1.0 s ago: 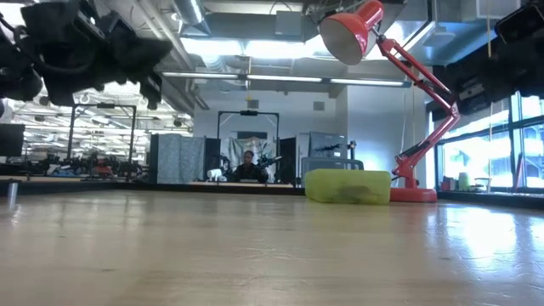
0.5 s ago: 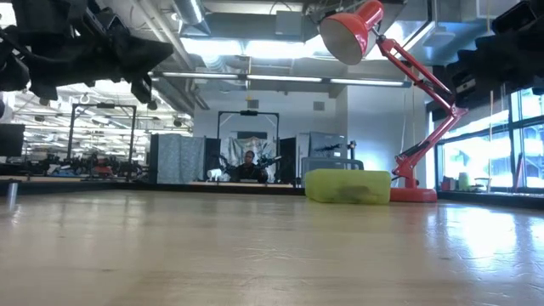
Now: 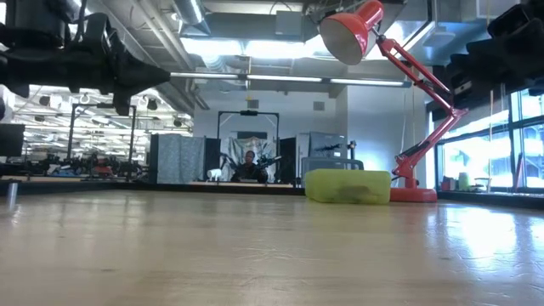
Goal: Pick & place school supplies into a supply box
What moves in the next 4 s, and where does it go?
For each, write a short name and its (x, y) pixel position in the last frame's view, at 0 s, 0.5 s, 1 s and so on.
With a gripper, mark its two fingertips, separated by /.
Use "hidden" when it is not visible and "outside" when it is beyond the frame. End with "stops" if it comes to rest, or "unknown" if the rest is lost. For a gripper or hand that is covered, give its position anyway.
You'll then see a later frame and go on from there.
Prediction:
robot's left gripper: (171, 77)/(171, 77) (160, 80)/(160, 80) (152, 82)/(152, 81) stops
robot's right gripper: (468, 49)/(453, 59) (451, 57)/(440, 67) (456, 54)/(443, 64) stops

